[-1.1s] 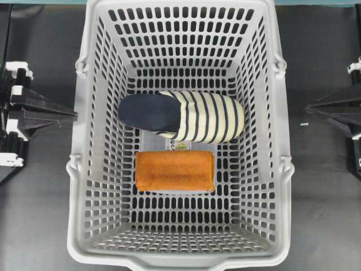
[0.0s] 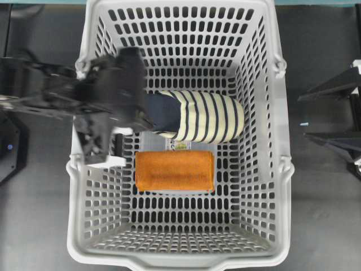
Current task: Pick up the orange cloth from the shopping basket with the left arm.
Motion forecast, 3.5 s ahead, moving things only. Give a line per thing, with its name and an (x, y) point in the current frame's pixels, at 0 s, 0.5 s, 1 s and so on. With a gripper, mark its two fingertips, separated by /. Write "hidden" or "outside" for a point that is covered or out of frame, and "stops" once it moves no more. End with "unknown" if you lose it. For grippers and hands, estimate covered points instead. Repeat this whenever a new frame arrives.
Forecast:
orange cloth: (175, 171) (175, 171) (175, 171) (175, 171) (175, 169) (175, 156) (175, 149) (175, 149)
robot's left gripper: (161, 121)/(161, 126) (183, 123)/(181, 168) (190, 146)/(189, 187) (190, 154)/(190, 193) (190, 167)/(190, 176) (199, 143)/(200, 155) (196, 138)/(196, 150) (197, 139)/(197, 151)

